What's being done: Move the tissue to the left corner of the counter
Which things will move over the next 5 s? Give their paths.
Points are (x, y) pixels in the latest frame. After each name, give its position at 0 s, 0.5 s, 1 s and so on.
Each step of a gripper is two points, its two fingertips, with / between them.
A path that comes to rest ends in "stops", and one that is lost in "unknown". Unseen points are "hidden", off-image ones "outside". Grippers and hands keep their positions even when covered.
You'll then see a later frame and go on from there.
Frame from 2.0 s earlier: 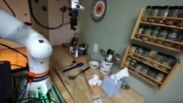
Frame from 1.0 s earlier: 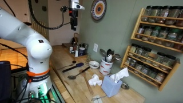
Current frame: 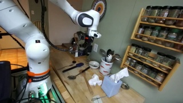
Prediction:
crumpled white tissue: (95, 80) (95, 80) (95, 80) (95, 80) (95, 80) (95, 81) (95, 82) (95, 83) (94, 83) stops
gripper: (88, 56)/(85, 52) (98, 70)/(93, 64) (99, 78)/(94, 71) (99, 78)/(93, 72) (99, 86)/(92, 79) (102, 90)/(95, 82) (105, 97)/(99, 88) (106, 102)/(99, 93) outside/(98, 94) (105, 102)/(98, 92) (104, 99)/(98, 89)

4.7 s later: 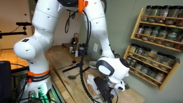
crumpled white tissue: (94, 84) (94, 84) (94, 84) (93, 85) (92, 84) (91, 81) (89, 77) (88, 72) (88, 69) (88, 66) (84, 61)
gripper: (104, 101)/(98, 90) (104, 96)/(98, 86) (101, 92)/(98, 86) (99, 90)/(99, 90) (97, 89)/(97, 89) (91, 85)/(91, 85) (87, 76)/(87, 76) (88, 66)/(88, 66) (89, 59)/(88, 59) (88, 58)/(88, 58) (85, 49)/(85, 49)

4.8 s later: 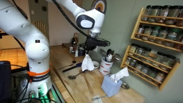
crumpled white tissue: (87, 64) (78, 57) (68, 49) (60, 44) (58, 44) (55, 44) (54, 45) (58, 47) (59, 49) (60, 52) (60, 53)
gripper: (87, 54)/(87, 54) (79, 41)/(79, 41) (68, 37)/(68, 37) (61, 36)/(60, 36) (60, 37)/(60, 37) (55, 37)/(55, 37) (57, 36)/(57, 36) (60, 38)/(59, 38) (61, 41)/(61, 41) (63, 42)/(62, 42) (66, 39)/(61, 40)

